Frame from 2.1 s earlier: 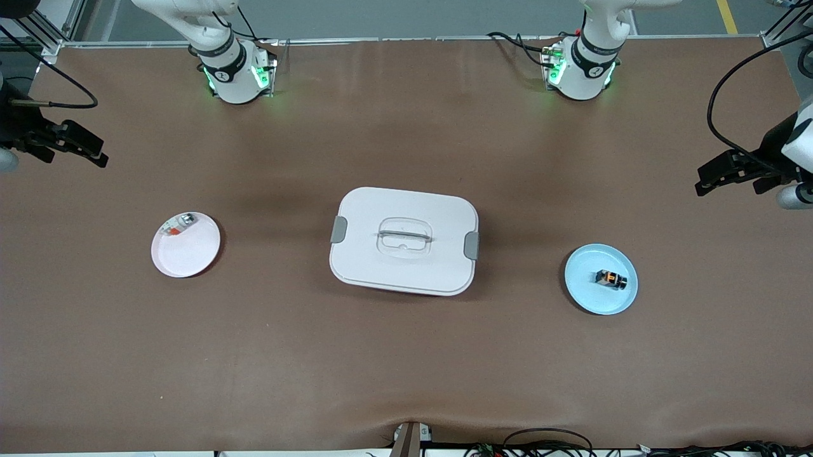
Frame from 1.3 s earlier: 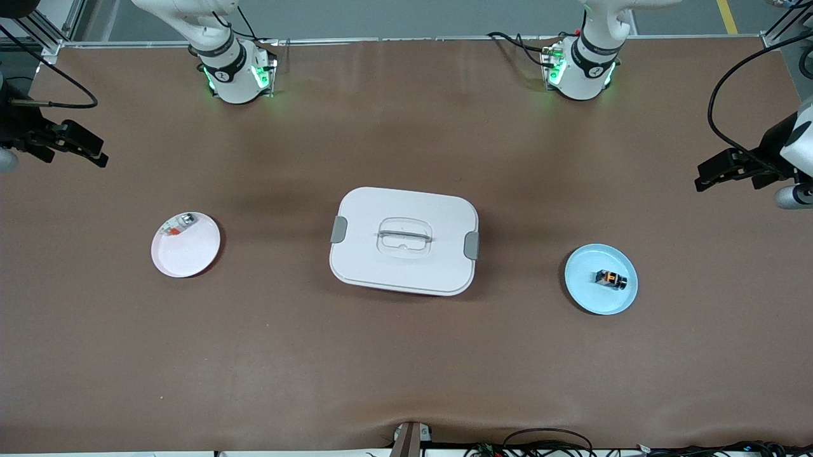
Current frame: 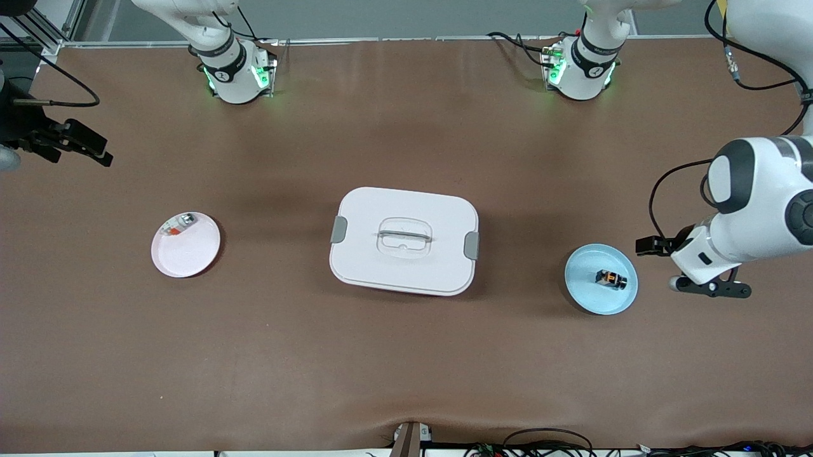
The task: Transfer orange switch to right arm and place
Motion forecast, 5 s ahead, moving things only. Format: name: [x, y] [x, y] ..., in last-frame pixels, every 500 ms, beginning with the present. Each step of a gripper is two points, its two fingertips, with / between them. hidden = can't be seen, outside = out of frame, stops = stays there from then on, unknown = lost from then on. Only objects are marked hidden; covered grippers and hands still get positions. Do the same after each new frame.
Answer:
black and orange switch: [611, 279] [611, 279] [611, 279] [611, 279] [611, 279] [611, 279] [611, 279] [612, 277] [621, 265] [627, 239] [622, 208]
robot's left gripper: [641, 252]/[682, 256] [626, 266]/[664, 274] [611, 273]/[647, 283] [602, 271]/[637, 281] [599, 272]/[633, 281] [596, 275]/[629, 284] [598, 276]/[625, 284] [600, 277]/[625, 284] [615, 267]/[642, 274] [622, 236]/[651, 238] [618, 207]/[644, 202]

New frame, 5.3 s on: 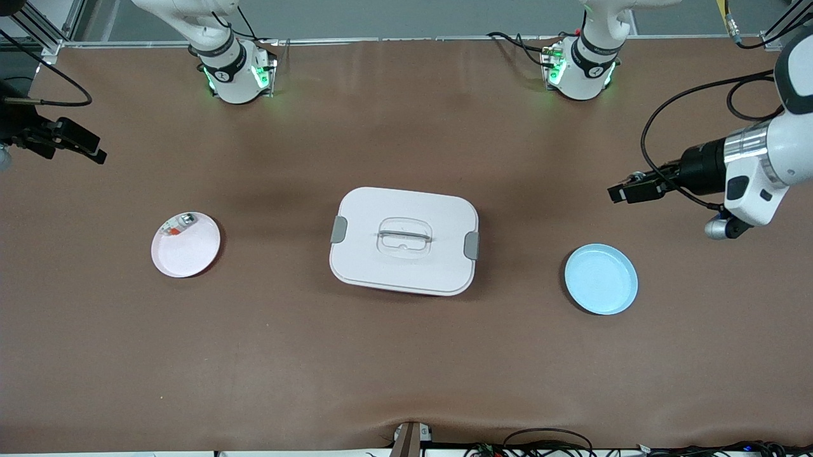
black and orange switch: [620, 192] [573, 168] [514, 154] [454, 154] [425, 159] [398, 164] [394, 168] stops
robot's left gripper: [611, 195]/[633, 182] [577, 170]/[593, 150] [510, 168]/[520, 140] [447, 167]/[455, 136] [412, 170]/[421, 139] [395, 177]/[403, 147] [389, 181]/[396, 151] stops
robot's right gripper: [56, 155]/[103, 159] [63, 153]/[110, 157] [88, 155]/[136, 155] [150, 156]/[188, 148] [233, 153]/[264, 138] [277, 154]/[303, 135] [326, 151]/[355, 126] [348, 155]/[376, 132] [368, 157]/[397, 136] [380, 173]/[410, 154] [385, 182]/[416, 162]

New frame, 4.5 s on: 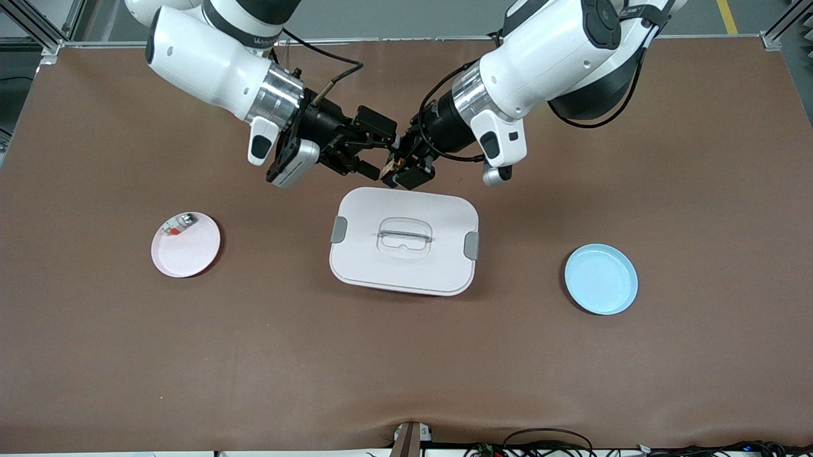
black and orange switch: [393, 169] [395, 173] [393, 171] [393, 172] [392, 174] [388, 179] [367, 189] [300, 205] [245, 223] [208, 230] [174, 237]
robot's left gripper: [387, 182]/[395, 152] [391, 186]/[398, 156] [389, 185]/[396, 154] [388, 185]/[396, 155] [388, 185]/[396, 155] [388, 187]/[398, 147] [398, 195]/[406, 153] [441, 203]/[448, 159] [477, 197]/[489, 156] [523, 186]/[539, 150] [559, 193]/[579, 157]
robot's right gripper: [380, 174]/[410, 155] [385, 183]/[416, 162] [386, 192]/[415, 172] [397, 188]/[412, 177] [397, 188]/[412, 177] [396, 194]/[412, 183] [377, 201]/[392, 187] [299, 218]/[311, 202] [244, 232]/[252, 215] [200, 237]/[207, 220] [179, 244]/[184, 228]

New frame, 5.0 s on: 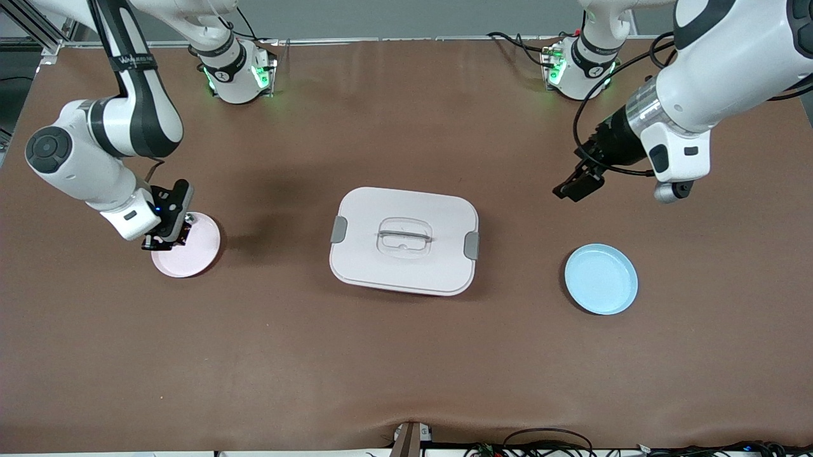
robot's left gripper: [557, 193]/[577, 157] [605, 188]/[633, 157] [646, 188]/[687, 174] [686, 184]/[733, 180] [690, 180]/[737, 175] [681, 178]/[728, 174] [670, 177]/[718, 174] [674, 175]/[723, 171] [679, 174]/[729, 170] [686, 176]/[737, 172] [691, 161]/[741, 159]
robot's right gripper: [180, 243]/[186, 228] [177, 247]/[181, 232] [184, 252]/[188, 238] [188, 250]/[191, 236] [191, 251]/[194, 237] [193, 252]/[196, 238] [195, 252]/[198, 238] [192, 259]/[198, 229] [189, 259]/[194, 227] [176, 250]/[186, 217] [167, 225]/[193, 198]

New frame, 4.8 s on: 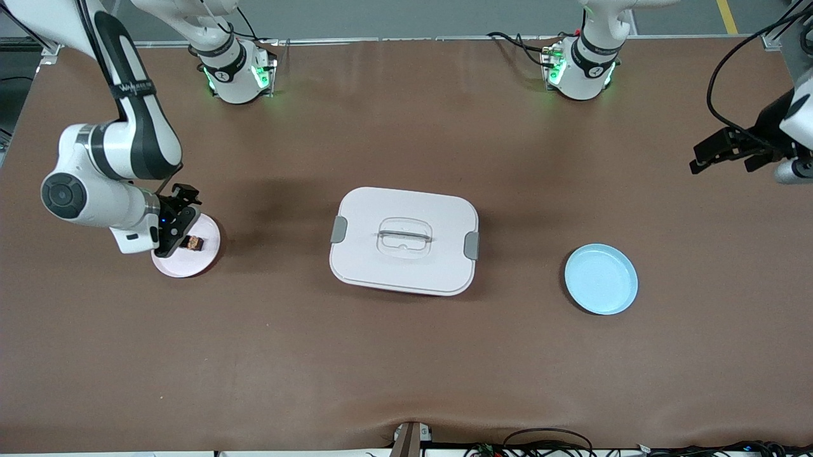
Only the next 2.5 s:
robot's right gripper: [175, 232]/[196, 203] [139, 218]/[172, 193] [91, 204]/[137, 191] [60, 201]/[110, 192] [63, 188]/[111, 191] [60, 183]/[107, 190]

